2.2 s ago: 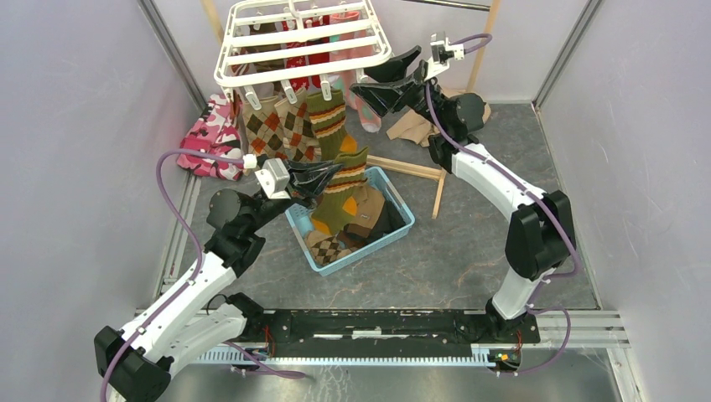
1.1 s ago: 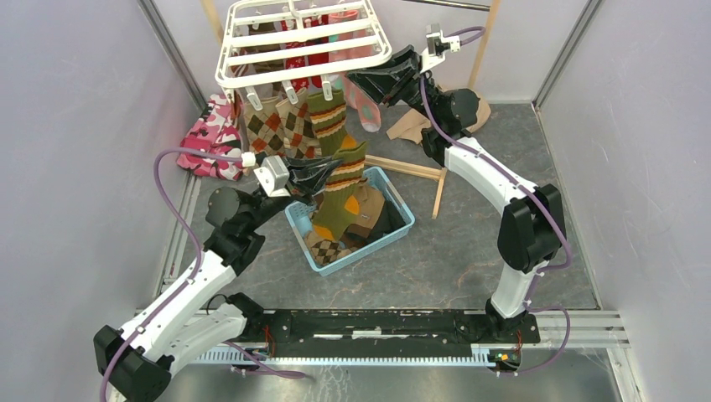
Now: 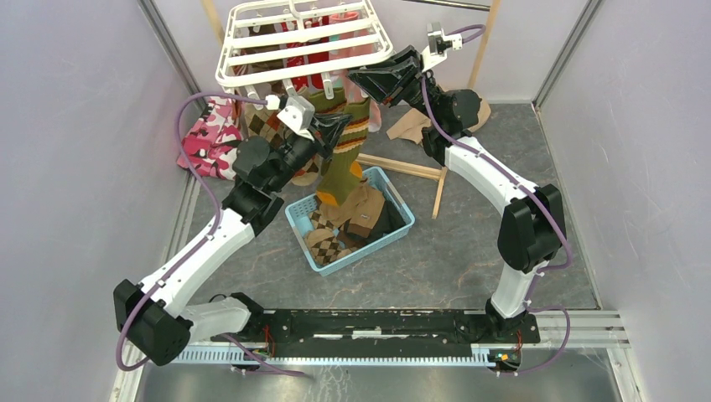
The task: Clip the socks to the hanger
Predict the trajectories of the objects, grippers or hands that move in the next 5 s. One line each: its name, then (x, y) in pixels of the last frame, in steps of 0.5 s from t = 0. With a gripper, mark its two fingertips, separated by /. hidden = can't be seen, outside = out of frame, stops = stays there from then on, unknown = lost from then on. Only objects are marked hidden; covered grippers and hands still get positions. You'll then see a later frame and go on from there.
olive striped sock with orange heel and toe: (344, 152) (347, 147) (349, 144) (349, 144) (354, 146) (355, 143) (358, 143) (358, 141) (358, 142) (354, 147) (346, 155)
robot's left gripper: (351, 113)/(351, 113) (356, 104)/(356, 104) (356, 99)/(356, 99) (356, 92)/(356, 92) (360, 96)/(360, 96) (359, 98)/(359, 98) (359, 95)/(359, 95) (359, 93)/(359, 93) (358, 93)/(358, 93) (347, 98)/(355, 100) (323, 109)/(339, 117)
robot's right gripper: (348, 72)/(349, 68) (349, 72)/(349, 67) (349, 73)/(349, 68) (349, 73)/(350, 68) (351, 74)/(352, 69) (354, 71)/(355, 67) (354, 72)/(355, 67) (355, 74)/(355, 65) (359, 83)/(361, 63) (367, 95)/(374, 70) (374, 120)/(387, 92)

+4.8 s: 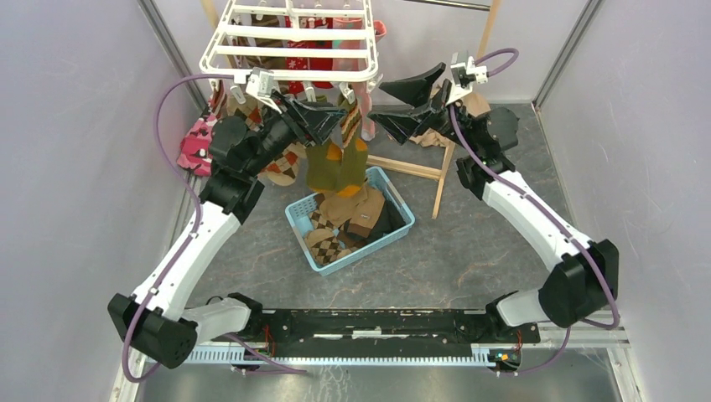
olive striped sock with orange heel and toe: (351, 150) (349, 151) (355, 145) (355, 149) (356, 154) (348, 155) (334, 154) (319, 156) (304, 158) stops
robot's left gripper: (332, 103)/(345, 108) (309, 139)/(328, 154) (307, 196)/(326, 212) (299, 192)/(320, 208) (297, 192)/(318, 206) (295, 191)/(316, 204) (293, 190)/(314, 202) (288, 192)/(309, 202) stops
robot's right gripper: (370, 111)/(381, 85) (379, 143)/(395, 115) (368, 155)/(387, 131) (350, 146)/(367, 124) (334, 156)/(347, 134) (325, 165)/(335, 144) (308, 178)/(316, 157) (289, 181)/(297, 158) (276, 185)/(285, 162) (275, 189)/(283, 166) (274, 191)/(282, 167)

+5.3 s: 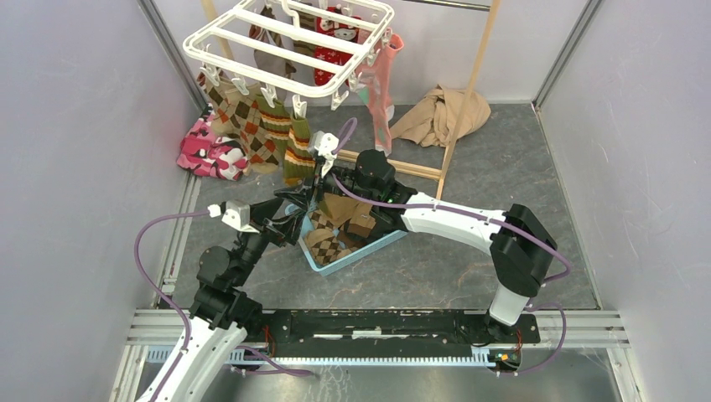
olive striped sock with orange heel and toe: (300, 159) (304, 159) (309, 159) (313, 159) (321, 158) (331, 156) (346, 150) (363, 133) (369, 128) (374, 124) (367, 128)
white clip hanger: (290, 43) (290, 43) (291, 43) (291, 43) (291, 43) (292, 43) (294, 41) (301, 41) stops
robot's left gripper: (284, 196)/(305, 205) (282, 199)/(304, 207) (282, 200)/(303, 208) (285, 202)/(306, 212) (284, 205)/(305, 215) (284, 205)/(305, 215) (284, 204)/(306, 215) (289, 202)/(311, 213) (290, 203)/(314, 214) (296, 204)/(319, 215) (305, 217)/(323, 222)
robot's right gripper: (275, 192)/(283, 166) (279, 191)/(288, 165) (285, 188)/(295, 163) (288, 189)/(298, 164) (294, 186)/(306, 158) (303, 185)/(318, 154) (322, 183)/(339, 152) (363, 177)/(385, 148) (383, 171)/(409, 145) (421, 165)/(456, 149) (417, 174)/(451, 160)

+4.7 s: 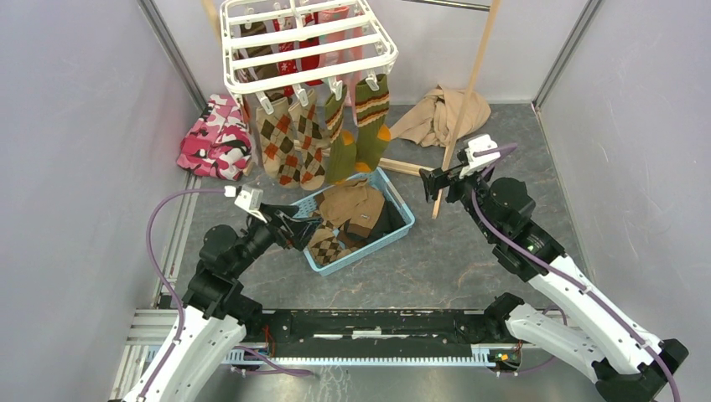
olive striped sock with orange heel and toe: (372, 124) (365, 130) (358, 137) (357, 138) (355, 139) (361, 136) (366, 133) (368, 132) (367, 133) (365, 134) (361, 135)
robot's left gripper: (300, 207)/(321, 217) (306, 218)/(323, 224) (303, 215)/(319, 222) (311, 213)/(326, 217) (320, 219)/(336, 223) (336, 227)/(355, 235) (340, 224)/(355, 229) (343, 225)/(361, 231) stops
robot's right gripper: (421, 168)/(457, 154) (413, 177)/(446, 163) (404, 183)/(435, 169) (404, 187)/(435, 173) (397, 201)/(424, 188) (392, 207)/(417, 195) stops

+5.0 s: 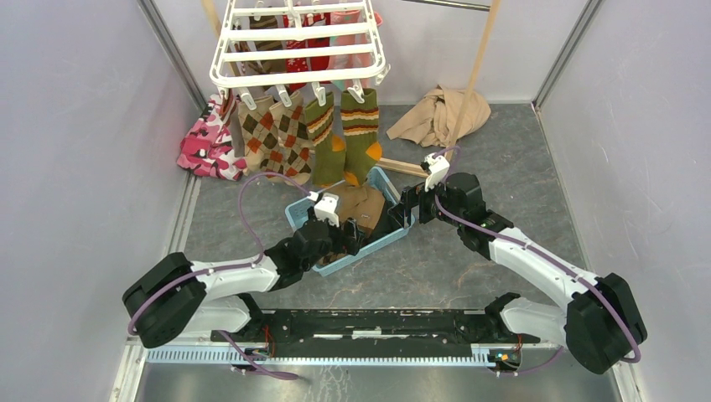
robot's right gripper: (390, 210)/(413, 198) (390, 210)/(413, 198) (388, 211)/(411, 198) (387, 212)/(408, 198) (387, 210)/(409, 195) (388, 208)/(409, 193) (387, 208)/(409, 193) (387, 208)/(409, 192) (389, 209)/(411, 193) (393, 202)/(416, 186) (398, 195)/(423, 180)

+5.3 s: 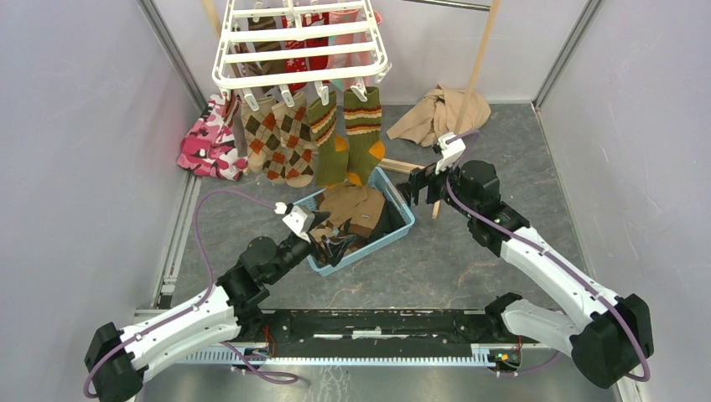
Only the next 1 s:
robot's left gripper: (331, 213)/(354, 233) (323, 192)/(348, 213) unknown
robot's right gripper: (398, 183)/(425, 169) (418, 156)/(451, 151) unknown

